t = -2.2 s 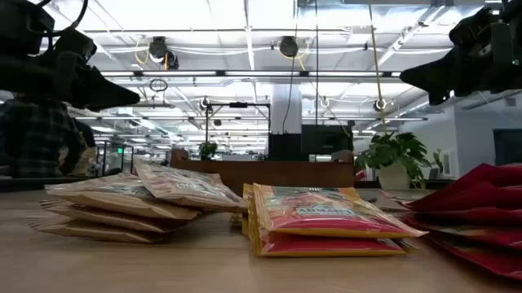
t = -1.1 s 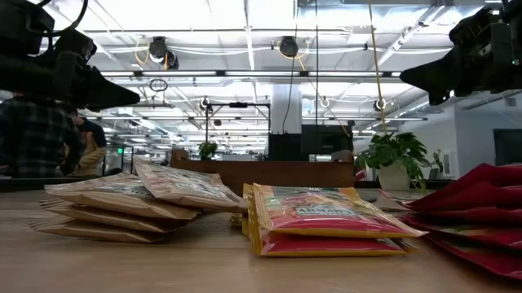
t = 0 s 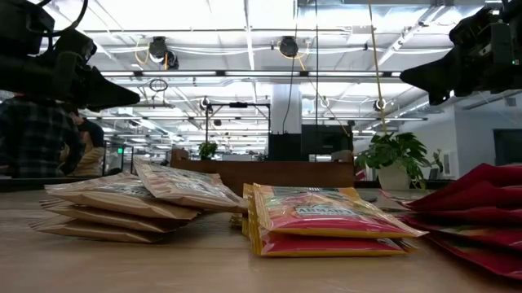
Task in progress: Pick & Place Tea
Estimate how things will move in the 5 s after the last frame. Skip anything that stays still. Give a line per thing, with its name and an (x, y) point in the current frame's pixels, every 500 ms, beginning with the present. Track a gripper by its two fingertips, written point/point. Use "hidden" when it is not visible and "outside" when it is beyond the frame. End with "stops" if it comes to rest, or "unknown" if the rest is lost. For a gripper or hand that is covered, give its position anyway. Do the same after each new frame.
robot's left gripper: (141, 101)/(140, 99) (141, 101)/(140, 99) (141, 101)/(140, 99) (141, 101)/(140, 99) (141, 101)/(140, 99) (141, 101)/(140, 99) (141, 101)/(140, 99) (141, 99)/(140, 99) (142, 91)/(142, 91) (142, 92)/(142, 92) (142, 61)/(141, 57)

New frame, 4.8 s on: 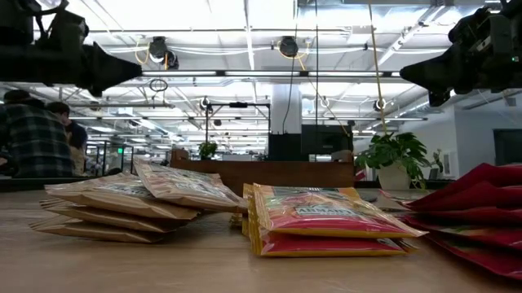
red tea packet: (418, 203) (418, 203) (418, 203) (418, 203) (418, 203) (418, 203) (418, 203) (417, 203) (417, 204) (411, 198) (380, 161)
robot's left gripper: (143, 72)/(143, 70) (143, 30)/(143, 29) (223, 31)/(222, 30) (262, 12)/(261, 10) (262, 4)/(260, 2) (257, 11)/(255, 9) (256, 12)/(254, 10) stops
robot's right gripper: (399, 93)/(399, 93) (399, 98)/(399, 98) (399, 98)/(399, 98) (425, 90)/(425, 90) (437, 145)/(425, 150) (415, 157)/(387, 171) (394, 173)/(365, 187) (388, 204)/(358, 214) (403, 208)/(371, 218) (389, 216)/(380, 218) (367, 175)/(367, 175)

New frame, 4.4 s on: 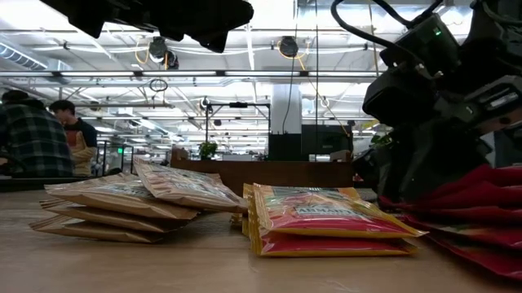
red tea packet: (417, 205) (386, 168) (356, 132) (332, 115) (318, 127) (307, 141) (310, 158) (313, 169) stops
robot's left gripper: (256, 15)/(253, 13) (256, 15)/(253, 13) (255, 16)/(253, 14) (217, 37)/(214, 35) (200, 31)/(196, 29) (200, 32)/(197, 29) (200, 32)/(197, 29) (203, 33)/(200, 31) stops
robot's right gripper: (394, 215)/(379, 218) (370, 201)/(369, 201) (353, 110)/(353, 110) (304, 84)/(304, 84) (290, 126)/(290, 126) (282, 131)/(282, 131) (289, 152)/(289, 152) (298, 156)/(298, 156) (285, 151)/(285, 151) (288, 152)/(287, 150) (309, 78)/(307, 76)

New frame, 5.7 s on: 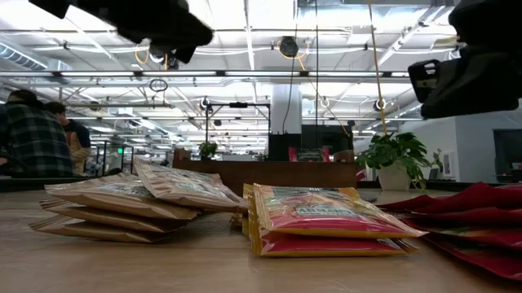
yellow and red tea packet: (330, 212) (330, 212) (330, 212) (330, 212) (328, 211) (324, 209) (336, 185) (353, 189) (352, 189) (363, 200) (357, 191)
yellow and red tea packet: (328, 232) (328, 232) (328, 232) (328, 232) (328, 232) (329, 233) (356, 206) (371, 202) (374, 197) (387, 207) (392, 204)
tan tea packet: (189, 187) (189, 187) (189, 187) (189, 187) (190, 188) (192, 189) (199, 198) (201, 199) (201, 199) (202, 200) (208, 203)
robot's left gripper: (219, 39)/(216, 37) (241, 41)/(239, 38) (264, 44)/(263, 40) (295, 76)/(295, 74) (299, 132)/(299, 131) (299, 193)/(299, 193) (297, 226)/(298, 227) (295, 228)/(296, 228) (295, 226)/(297, 227) (296, 223)/(297, 224) (297, 220)/(299, 222)
robot's right gripper: (419, 116)/(419, 116) (408, 83)/(408, 83) (416, 82)/(416, 82) (388, 93)/(387, 93) (350, 156)/(337, 163) (374, 183)/(353, 195) (379, 191)/(360, 204) (377, 170)/(356, 187) (398, 141)/(369, 169) (367, 172)/(350, 192) (353, 178)/(352, 179)

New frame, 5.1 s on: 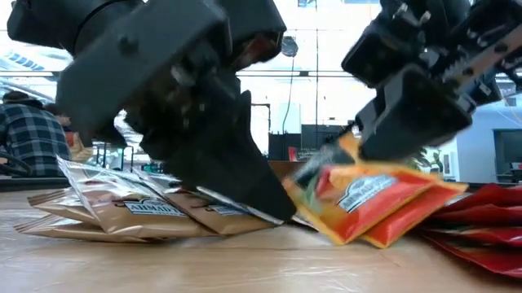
yellow and red tea packet: (356, 189) (330, 150) (305, 111) (280, 72) (273, 97) (267, 122) (262, 144) (264, 153) (267, 162) stops
yellow and red tea packet: (393, 203) (400, 203) (407, 202) (414, 201) stops
robot's left gripper: (298, 213)/(299, 214) (309, 51)/(311, 48) (300, 91)/(302, 89) (176, 37)/(175, 36) (169, 24)/(168, 23) (179, 32)/(179, 30) (178, 32)/(178, 31) (179, 32)/(178, 31) (179, 32)/(178, 31) (179, 32)/(178, 31) (192, 40)/(192, 39)
robot's right gripper: (350, 161)/(350, 162) (368, 101)/(368, 101) (343, 82)/(343, 82) (291, 49)/(291, 49) (274, 70)/(274, 70) (273, 110)/(273, 110) (270, 129)/(270, 129) (271, 138)/(271, 138) (271, 134)/(272, 135) (284, 63)/(284, 66) (298, 100)/(298, 100)

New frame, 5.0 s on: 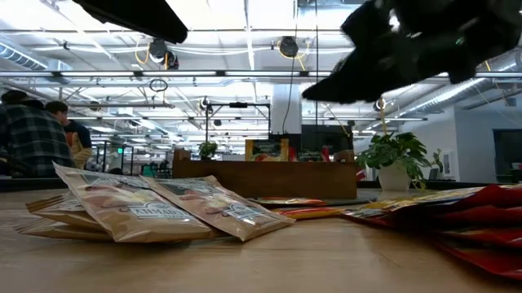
yellow and red tea packet: (267, 161) (267, 162) (265, 172) (265, 172) hidden hidden hidden hidden hidden hidden hidden
tan tea packet: (218, 207) (218, 207) (218, 207) (218, 207) (218, 207) (218, 207) (228, 214) (235, 218) (235, 218) (241, 219) (246, 221)
tan tea packet: (135, 204) (135, 204) (135, 204) (135, 204) (135, 204) (135, 204) (137, 207) (139, 209) (139, 209) (143, 212) (147, 216)
robot's left gripper: (192, 40)/(192, 39) (191, 58)/(191, 58) (189, 59)/(189, 58) (189, 49)/(188, 44) (163, 58)/(160, 53) (139, 40)/(134, 34) (145, 39)/(140, 34) (138, 41)/(133, 35) (200, 118)/(197, 111) (221, 233)/(221, 233) (217, 233)/(218, 234)
robot's right gripper: (298, 100)/(298, 100) (255, 153)/(255, 153) (255, 119)/(255, 119) (287, 110)/(286, 110) (220, 139)/(211, 142) (222, 167)/(211, 173) (209, 191)/(200, 193) (210, 184)/(199, 187) (232, 199)/(215, 203) (253, 227)/(234, 229) (254, 229)/(240, 235)

